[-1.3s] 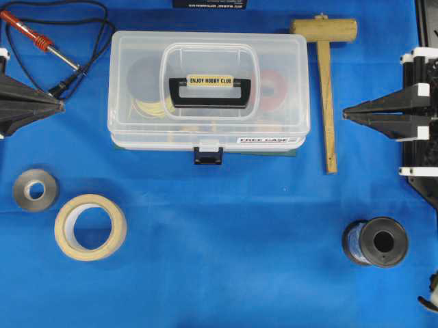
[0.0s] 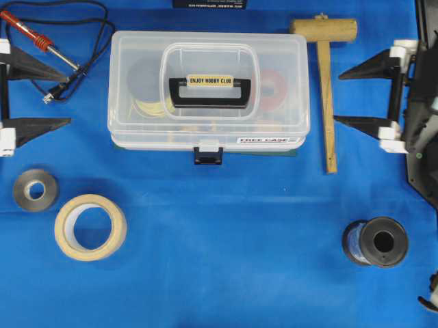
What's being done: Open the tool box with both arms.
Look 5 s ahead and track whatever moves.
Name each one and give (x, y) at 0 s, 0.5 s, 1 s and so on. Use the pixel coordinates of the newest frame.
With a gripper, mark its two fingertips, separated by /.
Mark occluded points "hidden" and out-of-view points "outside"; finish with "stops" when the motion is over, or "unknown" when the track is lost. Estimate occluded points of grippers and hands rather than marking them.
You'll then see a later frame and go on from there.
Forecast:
clear plastic tool box: (208, 90) (208, 90) (208, 90) (208, 90) (208, 87) (208, 84) (207, 81) (208, 78) (209, 75) stops
robot's left gripper: (67, 73)/(71, 127) (85, 81)/(91, 130) (100, 75)/(107, 124) (106, 75)/(113, 123) (97, 53)/(107, 103) (92, 40)/(105, 91) (87, 24)/(103, 75) outside/(101, 49) outside/(104, 28) outside/(106, 2) outside
robot's right gripper: (335, 123)/(343, 76) (317, 125)/(327, 83) (307, 119)/(318, 77) (305, 119)/(316, 76) (306, 112)/(318, 67) (312, 105)/(324, 58) (312, 96)/(325, 49) (313, 70)/(331, 24) (319, 35)/outside (315, 10)/outside outside

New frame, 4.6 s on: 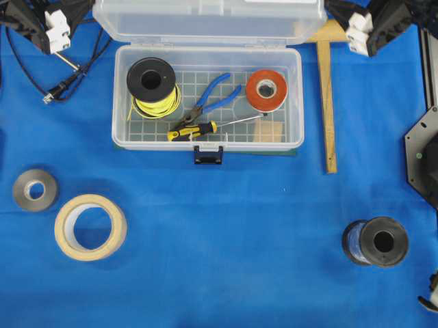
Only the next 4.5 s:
robot's left gripper: outside outside outside outside outside (76, 38)/(88, 92) (77, 71)/(79, 128) (55, 82)/(56, 136) (51, 89)/(52, 141) unknown
robot's right gripper: (314, 4)/outside outside outside outside (330, 19)/outside (302, 120)/(310, 71) (313, 151)/(313, 99) (353, 154)/(353, 104) (354, 159)/(355, 111) unknown

